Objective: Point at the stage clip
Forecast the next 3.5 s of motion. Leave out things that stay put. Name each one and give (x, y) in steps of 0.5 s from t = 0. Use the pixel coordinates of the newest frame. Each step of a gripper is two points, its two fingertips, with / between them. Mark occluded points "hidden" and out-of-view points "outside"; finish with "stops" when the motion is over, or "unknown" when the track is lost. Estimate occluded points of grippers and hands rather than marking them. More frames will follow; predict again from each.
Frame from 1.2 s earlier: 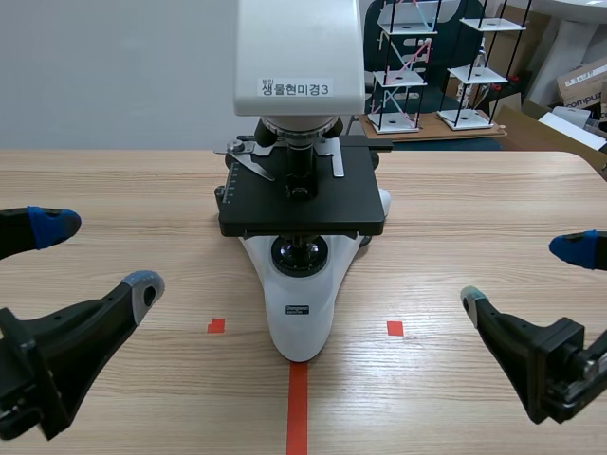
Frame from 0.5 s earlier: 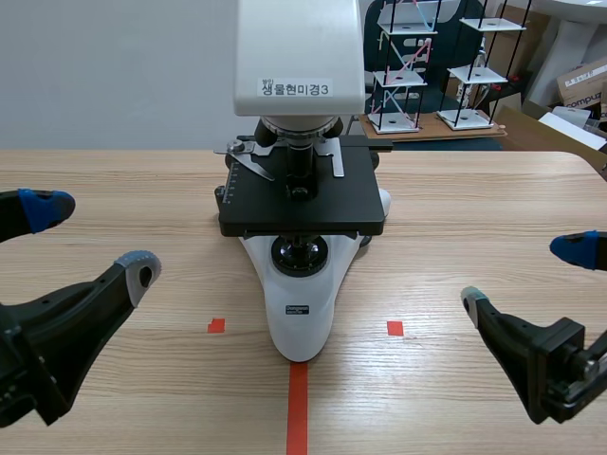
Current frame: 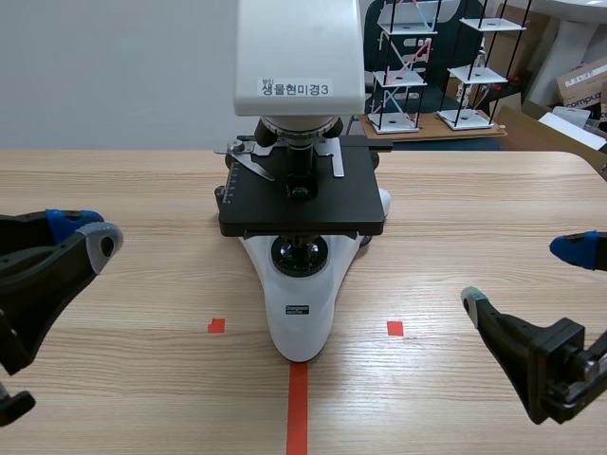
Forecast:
robot's left gripper: (98, 228)/(105, 232) (82, 120)/(82, 120) (88, 125)/(88, 125) (134, 101)/(134, 101) (158, 117)/(158, 117) (170, 125)/(170, 125) stops

